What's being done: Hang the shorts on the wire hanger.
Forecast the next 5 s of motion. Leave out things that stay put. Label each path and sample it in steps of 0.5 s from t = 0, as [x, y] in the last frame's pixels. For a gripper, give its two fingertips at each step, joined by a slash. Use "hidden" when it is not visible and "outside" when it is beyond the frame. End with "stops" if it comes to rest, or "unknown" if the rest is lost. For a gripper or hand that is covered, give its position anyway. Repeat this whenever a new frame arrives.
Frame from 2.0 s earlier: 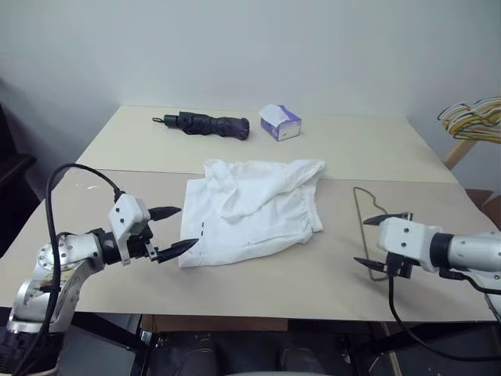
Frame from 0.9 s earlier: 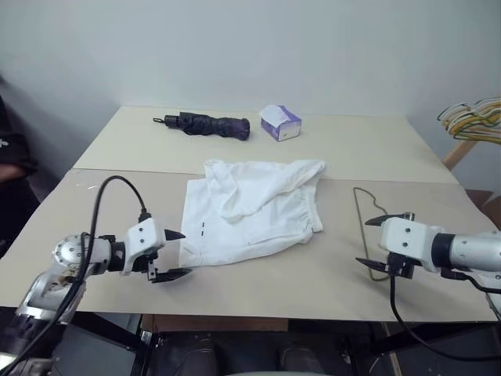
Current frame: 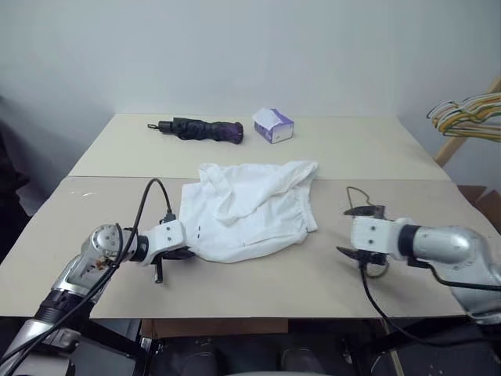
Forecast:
white shorts: [247, 211] [247, 209] [247, 207] [241, 223] [241, 139] [240, 177] [239, 215] [234, 232] [231, 239] stops
green wire hanger: [376, 232] [376, 232] [376, 232] [376, 232] [380, 233] [374, 233] [368, 233] [367, 233] [368, 233] [371, 232] [364, 229]
left gripper: [193, 250]/[196, 254] [192, 241]/[194, 245] [191, 235]/[193, 238] [168, 252]/[170, 256] [177, 75]/[179, 78] [173, 174]/[175, 177] [170, 272]/[171, 276] [180, 276]/[183, 291] [201, 227]/[207, 261] [226, 201]/[235, 241] [232, 193]/[243, 234]
right gripper: [343, 213]/[336, 248] [321, 219]/[318, 237] [303, 225]/[304, 230] [308, 244]/[308, 249] [298, 88]/[298, 92] [306, 159]/[307, 163] [314, 229]/[315, 234] [326, 234]/[322, 240] [346, 213]/[332, 220] [350, 221]/[331, 226] [351, 239]/[341, 241]

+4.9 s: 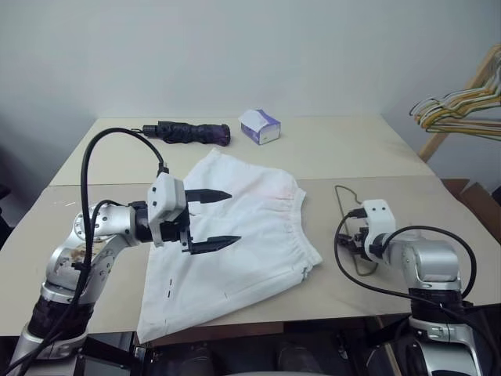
green wire hanger: [363, 230] [366, 228] [329, 159] [283, 146] [269, 154] [257, 152] [226, 126] [223, 119] [227, 122] [240, 119] [293, 106]
left gripper: [233, 196]/[242, 237] [231, 183]/[246, 219] [253, 150]/[256, 150] [252, 137]/[254, 139] [251, 149]/[253, 151] [243, 146]/[245, 149] [199, 125]/[201, 128] [194, 119]/[196, 122] [198, 122]/[200, 125] [201, 134]/[204, 140] [218, 185]/[224, 204]
right gripper: [350, 238]/[338, 240] [358, 243]/[355, 244] [328, 188]/[326, 190] [290, 187]/[289, 190] [283, 194]/[282, 196] [292, 183]/[278, 202] [312, 201]/[308, 217] [286, 206]/[286, 219] [268, 210]/[268, 217] [271, 206]/[270, 209] [294, 186]/[294, 189]

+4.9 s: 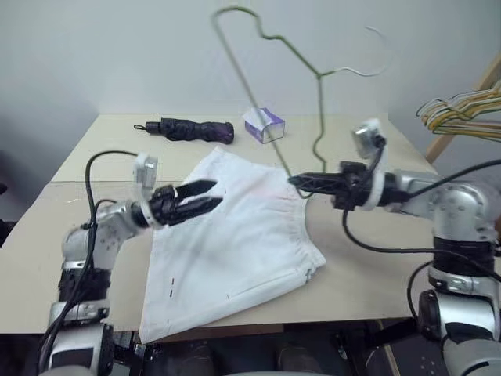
white shorts: [230, 242] [230, 242] [230, 242] [230, 242] [230, 242] [230, 242] [232, 239] [233, 236] [235, 231] [230, 231] [220, 242]
green wire hanger: [287, 96] [314, 149] [340, 202] [360, 233] [362, 233] [348, 226] [331, 215] [319, 204] [310, 186] [286, 174] [256, 189]
left gripper: [218, 182]/[223, 199] [220, 200]/[226, 223] [222, 219]/[228, 247] [224, 229]/[230, 261] [225, 228]/[231, 259] [226, 228]/[233, 260] [226, 231]/[234, 262] [227, 232]/[235, 263] [228, 231]/[237, 262] [211, 179]/[220, 212] [196, 131]/[201, 167]
right gripper: [288, 179]/[288, 182] [315, 216]/[315, 219] [343, 253]/[343, 256] [363, 275]/[363, 278] [367, 276]/[367, 279] [362, 268]/[362, 272] [349, 254]/[349, 256] [338, 242]/[338, 244] [328, 227]/[328, 230] [313, 215]/[313, 217] [297, 220]/[297, 222]

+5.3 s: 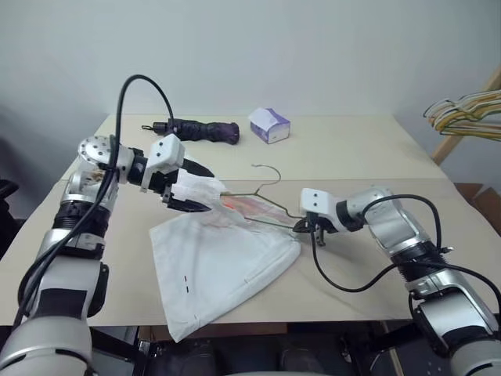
white shorts: [218, 249] [215, 249] [214, 248] [212, 245] [211, 242] [209, 238] [209, 234] [214, 233] [227, 233] [235, 231] [239, 222]
green wire hanger: [247, 205] [242, 204] [239, 202] [236, 183] [234, 164] [233, 148] [231, 143] [229, 147] [226, 161] [225, 172] [230, 167]
left gripper: [214, 176]/[211, 209] [214, 183]/[214, 203] [212, 187]/[215, 195] [206, 171]/[210, 179] [201, 156]/[206, 163] [199, 145]/[203, 151] [195, 141]/[199, 145] [192, 143]/[196, 149] [185, 154]/[190, 161] [186, 162]/[191, 169] [194, 157]/[198, 165]
right gripper: [294, 227]/[293, 230] [289, 227]/[288, 230] [287, 226]/[286, 229] [316, 179]/[305, 193] [336, 155]/[316, 175] [310, 210]/[293, 222] [277, 218]/[266, 225] [278, 211]/[276, 214] [301, 202]/[300, 204] [308, 189]/[307, 191] [293, 161]/[292, 164]

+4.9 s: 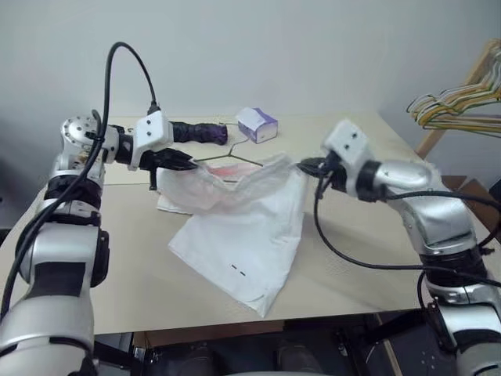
white shorts: [237, 223] [245, 218] [246, 222] [247, 225] [247, 225] [255, 224] [301, 218] [367, 214] [391, 212] [406, 208] [442, 212]
green wire hanger: [230, 168] [231, 164] [231, 168] [233, 177] [235, 177] [261, 173] [364, 163] [460, 170] [492, 169] hidden hidden
left gripper: [193, 159]/[198, 166] [195, 153]/[200, 160] [195, 157]/[200, 165] [197, 164]/[203, 172] [200, 156]/[206, 170] [202, 129]/[210, 167] [199, 132]/[212, 163] [211, 128]/[223, 159] [212, 127]/[226, 158] stops
right gripper: [297, 163]/[297, 166] [279, 157]/[276, 164] [281, 166]/[274, 184] [279, 175]/[272, 194] [280, 183]/[273, 191] [298, 187]/[294, 193] [373, 191]/[371, 196] [447, 190]/[444, 195] [476, 182]/[473, 186] outside outside

